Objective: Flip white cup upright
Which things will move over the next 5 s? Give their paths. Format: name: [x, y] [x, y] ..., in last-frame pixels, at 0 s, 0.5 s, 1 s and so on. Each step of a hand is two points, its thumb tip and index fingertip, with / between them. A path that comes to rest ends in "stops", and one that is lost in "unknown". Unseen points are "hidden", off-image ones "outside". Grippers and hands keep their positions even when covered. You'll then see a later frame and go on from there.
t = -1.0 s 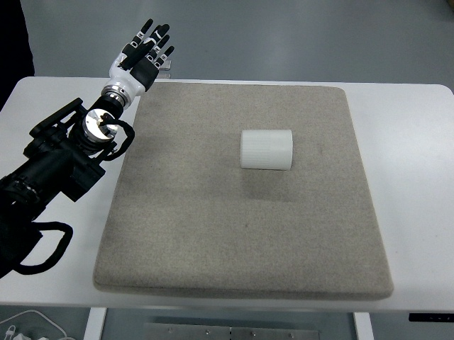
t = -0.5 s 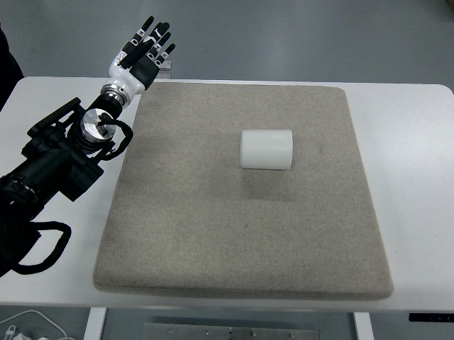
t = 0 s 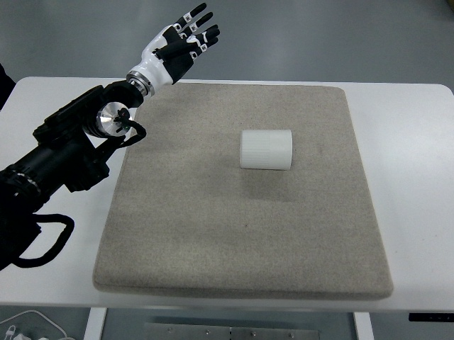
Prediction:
white cup: [267, 149] [267, 149] [267, 149] [267, 149] [267, 150] [266, 150] [266, 150] [266, 148] [267, 136] [266, 98] [264, 62]
black and white robot hand: [219, 31]/[206, 4] [260, 74]/[262, 23] [258, 105]/[272, 58] [256, 136]/[282, 92] [255, 162]/[290, 121] [257, 169]/[291, 129] [259, 173]/[292, 136] [260, 169]/[290, 134] [263, 156]/[286, 118] [267, 119]/[275, 74] [265, 80]/[260, 34]

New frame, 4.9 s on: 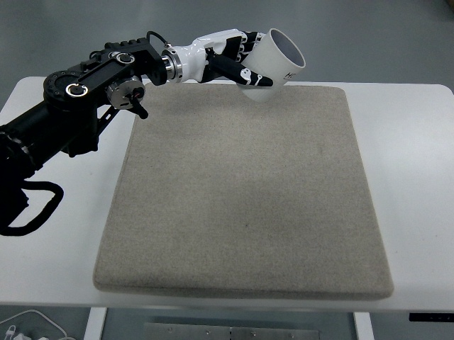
white cup: [271, 64] [241, 53] [219, 61] [214, 84] [215, 103] [216, 113] [217, 115] [214, 124] stops
black and white robot hand: [272, 83]/[268, 36] [243, 70]/[231, 27] [222, 76]/[206, 36] [219, 99]/[203, 60] [220, 117]/[206, 80] [221, 127]/[208, 90] [222, 130]/[210, 92] [225, 130]/[219, 91] [226, 118]/[221, 77] [217, 71]/[205, 26] [188, 26]/[157, 3]

